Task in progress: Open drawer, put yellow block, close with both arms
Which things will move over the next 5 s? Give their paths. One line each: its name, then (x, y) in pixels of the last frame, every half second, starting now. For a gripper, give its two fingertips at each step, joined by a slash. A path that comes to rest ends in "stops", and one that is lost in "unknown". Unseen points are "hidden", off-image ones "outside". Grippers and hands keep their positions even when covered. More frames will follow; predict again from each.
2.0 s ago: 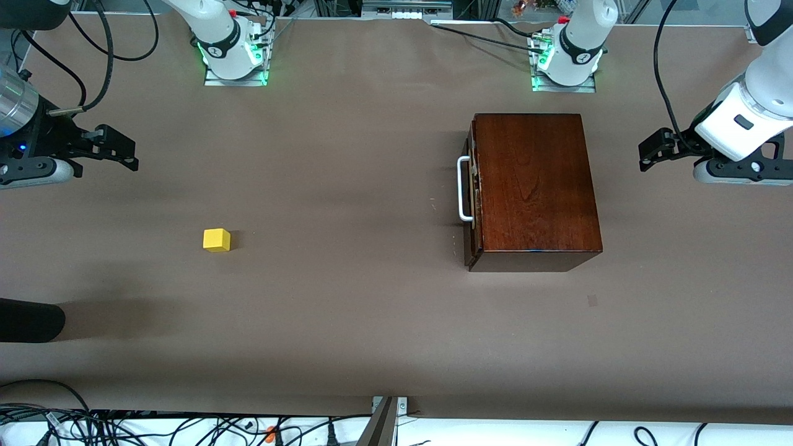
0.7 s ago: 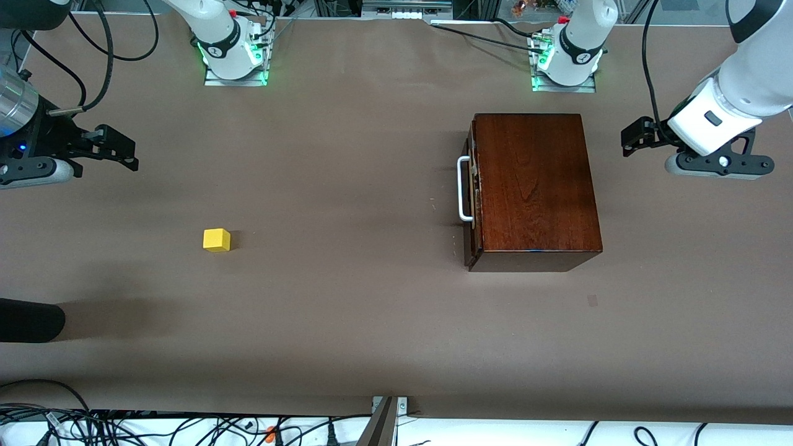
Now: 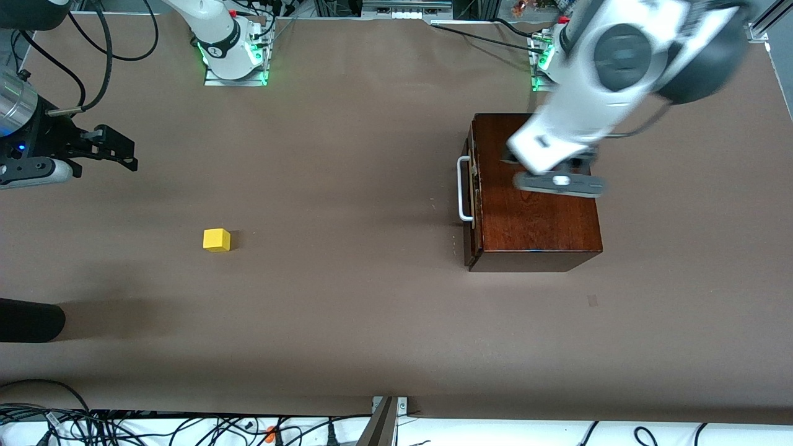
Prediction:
wooden drawer with white handle: (520, 190) (520, 190) (520, 190) (520, 190) (520, 190) (515, 190) (502, 190) (489, 190) (483, 190) stops
robot's left gripper: (513, 164)/(559, 169) (436, 158)/(475, 157) (431, 172)/(467, 170) (432, 176)/(465, 174) (429, 181)/(462, 180) (422, 186)/(455, 183) (408, 186)/(442, 183) (397, 185)/(431, 183) (391, 186)/(424, 184) (384, 183)/(418, 181) (391, 175)/(427, 173)
robot's right gripper: (83, 172)/(134, 167) (82, 172)/(133, 167) (75, 174)/(126, 170) (74, 184)/(125, 180) (102, 197)/(149, 192) (142, 228)/(183, 222) (172, 241)/(208, 235) (195, 242)/(228, 238) (202, 242)/(228, 238) (206, 244)/(225, 241) (196, 246)/(217, 241)

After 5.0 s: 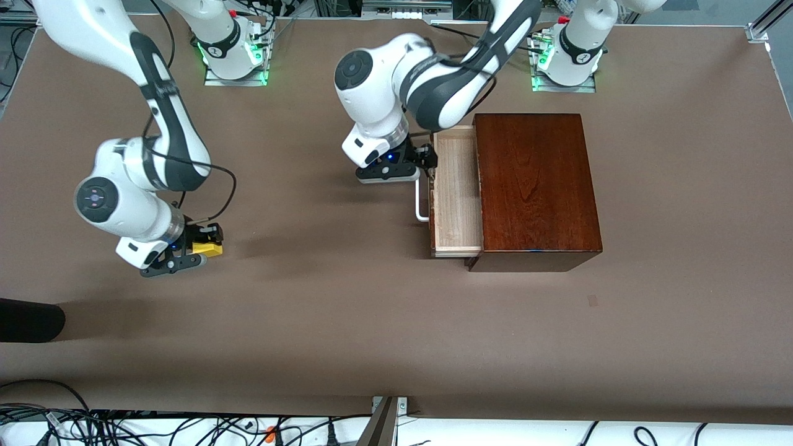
yellow block: (208, 245) (225, 227) (322, 206) (428, 172) (457, 170) (455, 177) stops
robot's left gripper: (391, 175)/(426, 173) (451, 167)/(496, 169) (568, 169)/(619, 179) (632, 162)/(683, 177) (638, 167)/(688, 178) (646, 169)/(695, 176) (645, 167)/(694, 174) (645, 166)/(694, 172) (645, 166)/(694, 172) (642, 160)/(691, 167) (580, 134)/(621, 154)
robot's right gripper: (197, 246)/(217, 241) (214, 229)/(235, 220) (305, 211)/(323, 195) (426, 177)/(436, 158) (456, 179)/(463, 162) (453, 186)/(457, 169) (451, 189)/(451, 172) (445, 189)/(444, 168) (421, 174)/(431, 137) (203, 241)/(245, 203) (107, 218)/(158, 192)

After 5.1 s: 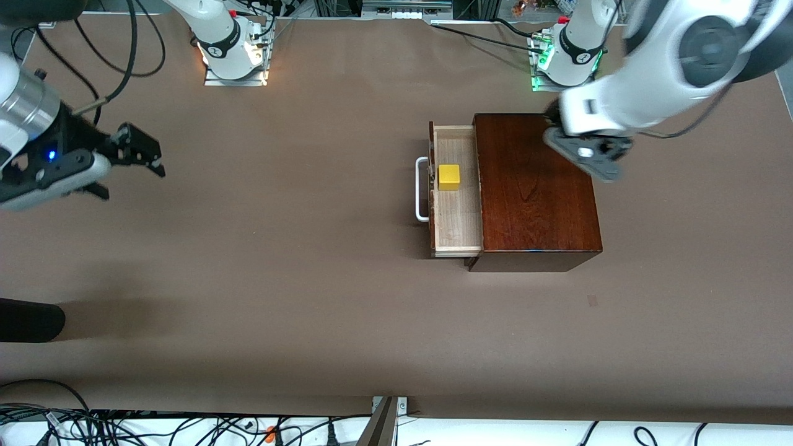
yellow block: (449, 177) (449, 177) (449, 177) (449, 177) (449, 177) (449, 177) (449, 177) (464, 177) (476, 177) hidden hidden
wooden drawer with white handle: (478, 190) (478, 190) (478, 190) (478, 190) (478, 190) (478, 190) (479, 190) (494, 190) (514, 190) (523, 190) (523, 190)
robot's left gripper: (552, 128)/(589, 154) (454, 140)/(474, 177) (407, 157)/(405, 192) (412, 166)/(405, 198) (412, 166)/(404, 197) (405, 170)/(397, 202) (411, 171)/(403, 202) (420, 170)/(412, 201) (455, 181)/(450, 215) (452, 177)/(447, 211) (458, 139)/(468, 177)
robot's right gripper: (110, 194)/(161, 174) (128, 165)/(175, 157) (114, 167)/(162, 162) (102, 170)/(152, 166) (88, 171)/(136, 169) stops

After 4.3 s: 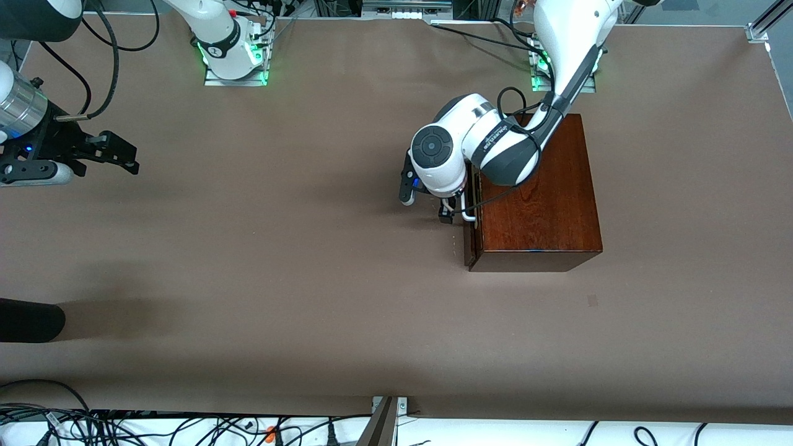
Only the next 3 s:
robot's left gripper: (456, 180)/(450, 214) (442, 156)/(442, 192) (499, 136)/(521, 174) (579, 143)/(616, 178) (631, 151)/(686, 164) (660, 167)/(710, 168) (657, 163)/(705, 163)

